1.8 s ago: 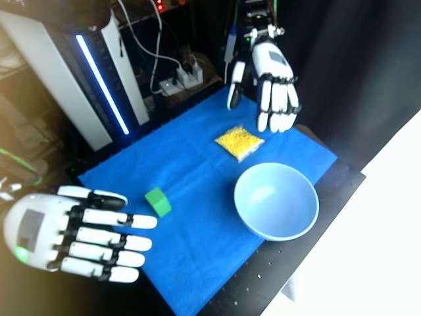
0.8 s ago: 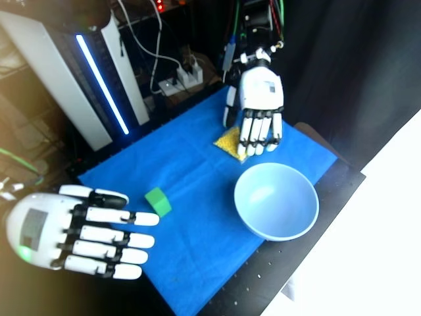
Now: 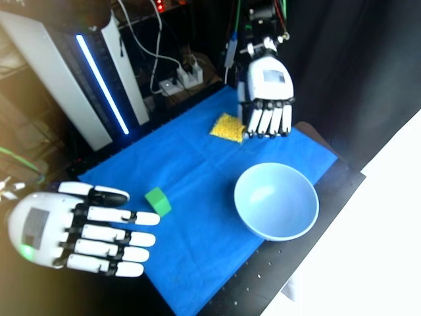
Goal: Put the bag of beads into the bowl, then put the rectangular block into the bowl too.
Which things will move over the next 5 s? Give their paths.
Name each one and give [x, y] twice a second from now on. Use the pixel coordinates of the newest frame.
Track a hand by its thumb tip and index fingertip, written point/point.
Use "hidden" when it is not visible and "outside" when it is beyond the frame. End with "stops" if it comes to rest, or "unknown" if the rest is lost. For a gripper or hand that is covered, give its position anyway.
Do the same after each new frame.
bag of yellow beads: [228, 128] [228, 128] [228, 128] [228, 130] [232, 129] [249, 125] [280, 127] [280, 165] [249, 201] [262, 211] [273, 213]
light blue bowl: [276, 201] [276, 201] [276, 201] [276, 201] [276, 201] [276, 201] [276, 201] [276, 201] [255, 205] [270, 205] [280, 204]
left robot hand: [128, 197]/[159, 219] [128, 198]/[160, 218] [129, 199]/[161, 218] [130, 199]/[161, 218] [129, 201]/[160, 219] [128, 201]/[158, 220] [130, 205]/[161, 221] [138, 207]/[169, 223] [139, 205]/[170, 224] [141, 199]/[171, 218] [143, 187]/[178, 205]
right robot hand: [242, 123]/[249, 136] [231, 122]/[243, 141] [221, 121]/[236, 145] [218, 124]/[234, 148] [222, 126]/[237, 144] [240, 121]/[255, 134] [273, 121]/[294, 130] [272, 160]/[294, 172] [255, 171]/[304, 213] [249, 130]/[305, 156] [245, 105]/[296, 115]

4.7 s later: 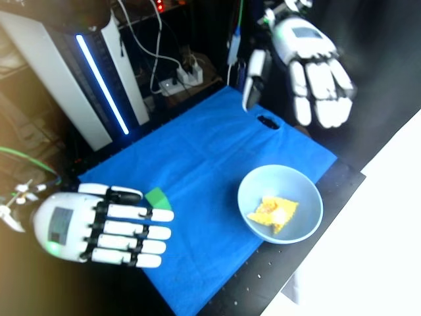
bag of yellow beads: [273, 213] [273, 213] [273, 213] [273, 213] [273, 213] [273, 213] [273, 213] hidden hidden hidden [268, 202]
green rectangular block: [158, 201] [158, 201] [158, 202] [158, 202] [159, 203] hidden hidden hidden [285, 220] hidden [285, 218]
left robot hand: [141, 196]/[172, 215] [145, 181]/[181, 198] [148, 179]/[184, 194] [150, 186]/[181, 200] [153, 193]/[179, 205] [191, 166]/[220, 172] [237, 129]/[271, 128] [275, 184]/[303, 188] [267, 159]/[346, 165] [217, 146]/[291, 149] [157, 137]/[195, 134]
right robot hand: [247, 110]/[304, 124] [243, 101]/[291, 108] [239, 98]/[286, 102] [237, 98]/[285, 103] [234, 98]/[284, 104] [234, 99]/[282, 107] [235, 100]/[280, 109] [232, 108]/[276, 119] [233, 108]/[278, 119] [234, 103]/[283, 112] [231, 87]/[287, 92]

